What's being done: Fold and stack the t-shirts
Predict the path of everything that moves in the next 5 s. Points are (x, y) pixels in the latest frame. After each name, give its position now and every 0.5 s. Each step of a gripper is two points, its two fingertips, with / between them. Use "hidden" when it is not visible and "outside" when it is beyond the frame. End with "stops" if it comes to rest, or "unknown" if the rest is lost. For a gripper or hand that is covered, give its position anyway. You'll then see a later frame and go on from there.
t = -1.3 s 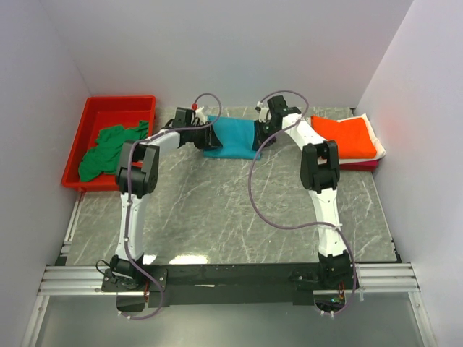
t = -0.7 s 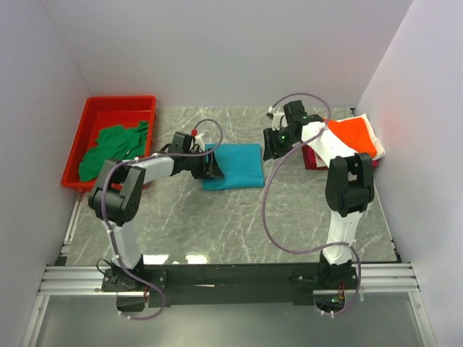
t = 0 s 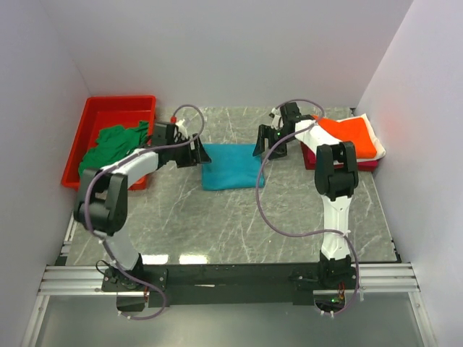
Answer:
teal t-shirt: (233, 167) (233, 167) (235, 169) (263, 156) (298, 135) (322, 127) (334, 128) (339, 128) (343, 129) stops
robot's left gripper: (197, 164)/(211, 161) (200, 173)/(212, 168) (209, 177)/(216, 174) (171, 157)/(187, 157) (164, 165)/(182, 167) (164, 164)/(181, 167) (165, 166)/(182, 168) stops
robot's right gripper: (253, 156)/(267, 159) (244, 155)/(258, 159) (248, 161)/(248, 161) (274, 142)/(274, 142) (306, 121)/(306, 121) (336, 111)/(336, 111) (348, 113)/(348, 113) (352, 113)/(352, 113) (353, 114)/(371, 107) (337, 105)/(354, 99) (323, 109)/(329, 107)

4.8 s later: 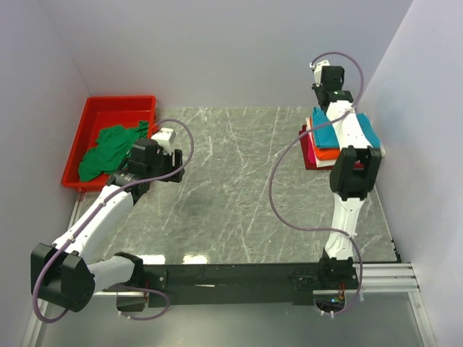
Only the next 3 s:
robot's left gripper: (167, 168)/(184, 171) (168, 169)/(185, 172) (169, 169)/(185, 172) (170, 169)/(187, 173) (169, 168)/(186, 172) (147, 156)/(173, 158) (141, 154)/(167, 154)
robot's right gripper: (329, 103)/(335, 101) (313, 111)/(318, 108) (308, 116)/(313, 113) (326, 139)/(331, 136) (322, 145)/(326, 143) (303, 140)/(321, 129) (310, 138)/(335, 137)

